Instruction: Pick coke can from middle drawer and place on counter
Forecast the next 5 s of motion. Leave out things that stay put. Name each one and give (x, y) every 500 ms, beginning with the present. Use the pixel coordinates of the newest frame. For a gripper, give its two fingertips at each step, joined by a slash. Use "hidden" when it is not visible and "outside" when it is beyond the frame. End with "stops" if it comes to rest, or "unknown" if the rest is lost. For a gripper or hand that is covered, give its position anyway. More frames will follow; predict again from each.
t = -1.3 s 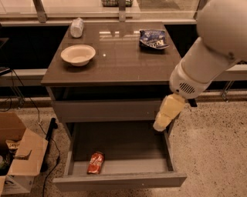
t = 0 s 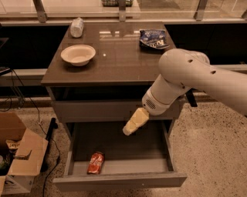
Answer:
robot gripper with yellow fingers: (126, 132)/(153, 105) (111, 136)/(142, 120) (102, 140)/(135, 133) (97, 144)/(132, 142) (94, 146)/(130, 147) (92, 148)/(128, 152) (89, 151)/(124, 158) (87, 154)/(120, 163) (90, 157)/(114, 163) (92, 159)/(109, 162) (94, 157)/(109, 160)

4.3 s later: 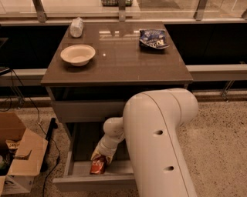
red coke can: (99, 164) (100, 163) (101, 162) (102, 157) (119, 143) (142, 124) (165, 100) (163, 95) (159, 77) (156, 53) (150, 35)
robot gripper with yellow fingers: (92, 159)/(108, 162) (93, 158)/(109, 161) (95, 154)/(110, 157) (94, 148)/(106, 149) (111, 135)/(118, 134) (134, 117)/(138, 114) (156, 92)/(159, 87) (155, 88)/(158, 83) (151, 70)/(154, 66) (147, 47)/(150, 43) (142, 30)/(145, 26)

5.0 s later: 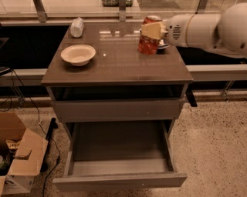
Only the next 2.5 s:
red coke can: (150, 35) (142, 36) (138, 40) (135, 44) (131, 45) (107, 59)
robot gripper with yellow fingers: (142, 30)/(145, 26) (133, 31)/(138, 27) (129, 36)/(135, 32) (127, 40)/(135, 35) (121, 40)/(135, 32) (115, 41)/(140, 32)

